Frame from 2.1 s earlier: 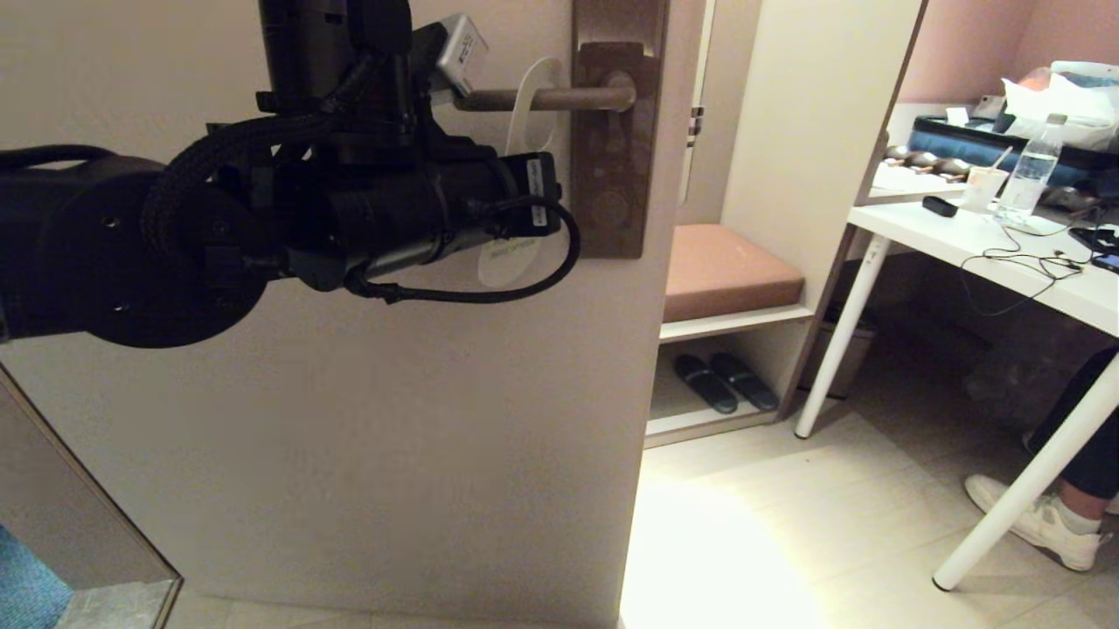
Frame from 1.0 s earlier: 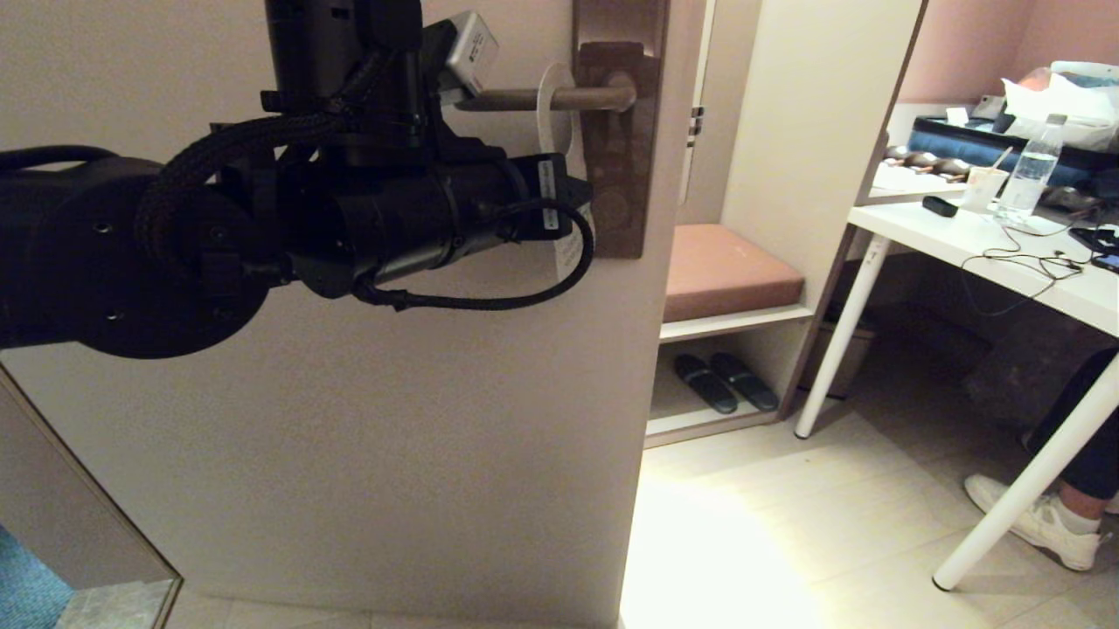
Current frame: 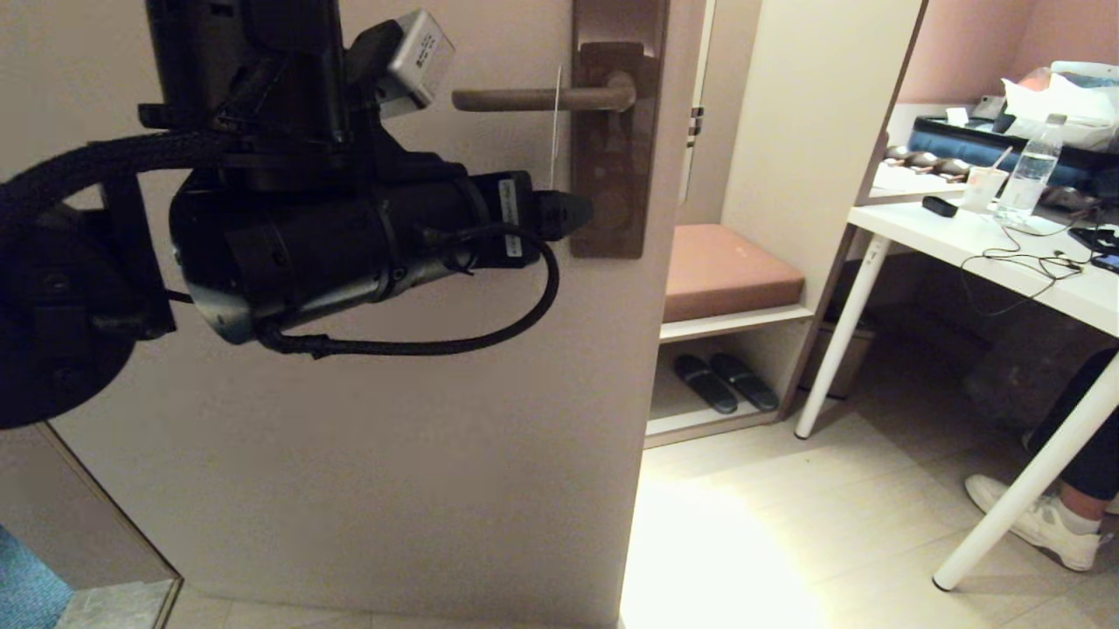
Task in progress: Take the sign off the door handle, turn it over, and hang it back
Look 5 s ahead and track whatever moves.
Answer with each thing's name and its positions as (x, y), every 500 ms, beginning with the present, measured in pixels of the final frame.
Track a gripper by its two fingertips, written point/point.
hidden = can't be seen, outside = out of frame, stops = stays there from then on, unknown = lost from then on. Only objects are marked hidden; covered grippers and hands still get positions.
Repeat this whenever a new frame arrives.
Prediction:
blue and white door hanger sign: (553, 180) (561, 180) (558, 180) (555, 180) (557, 180) (559, 180) (560, 180) (573, 180) (598, 178) (610, 177) (616, 175)
robot's left gripper: (484, 212)/(588, 207) (434, 214)/(542, 207) (442, 206)/(510, 201) (478, 186)/(480, 186) (504, 190)/(506, 190) (523, 191)/(525, 191) (546, 173)/(548, 173) (566, 168)/(569, 168) (598, 164)/(601, 164) (632, 169)/(635, 169) (650, 167)/(652, 167)

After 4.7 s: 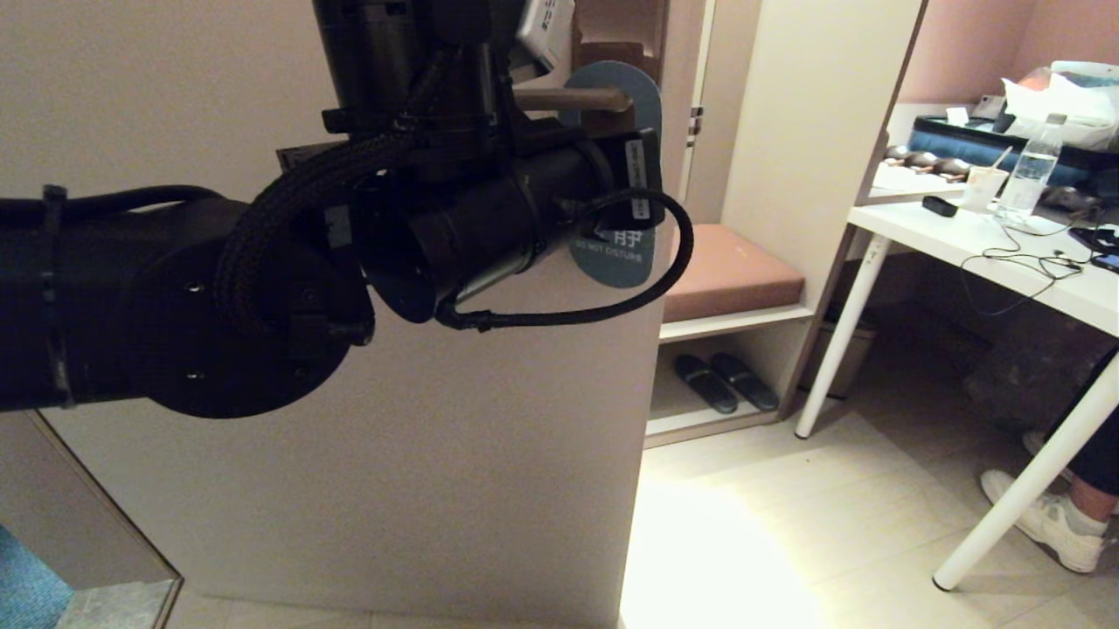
robot's left gripper: (642, 164)/(645, 164) (655, 166)/(657, 165) (655, 165)/(658, 164) (643, 140)/(645, 140) (634, 145)/(637, 145) (612, 153)/(614, 153) (553, 188)/(556, 187) (383, 219)/(385, 219) (258, 321)/(260, 321) (209, 486)/(211, 486) (82, 604)/(85, 604)

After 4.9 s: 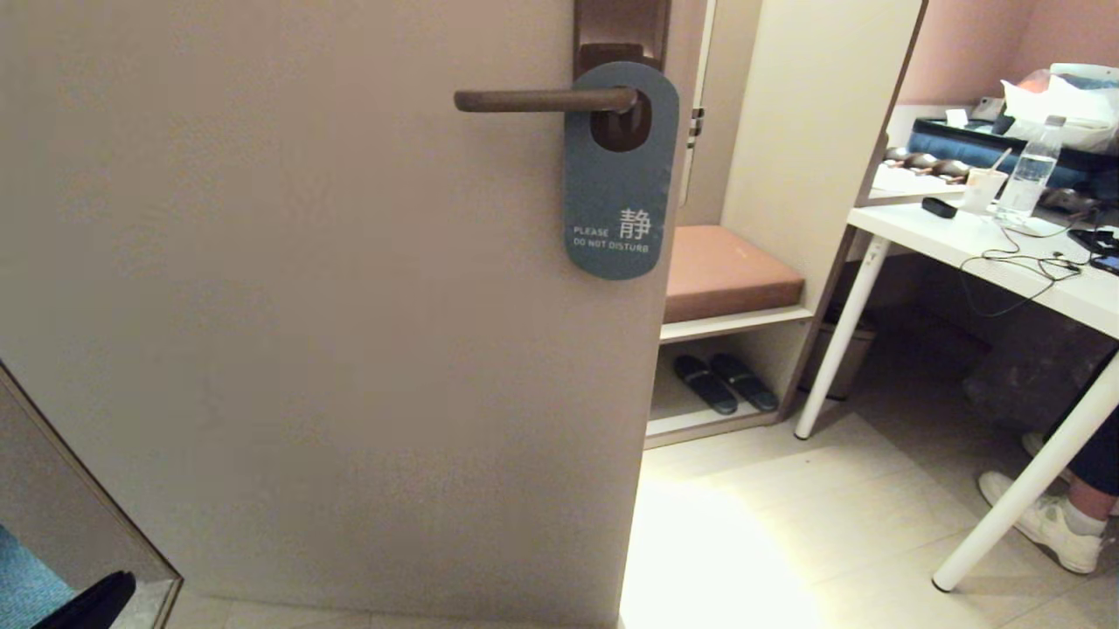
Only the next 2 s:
robot's left gripper: (119, 582)/(122, 582) outside outside outside outside

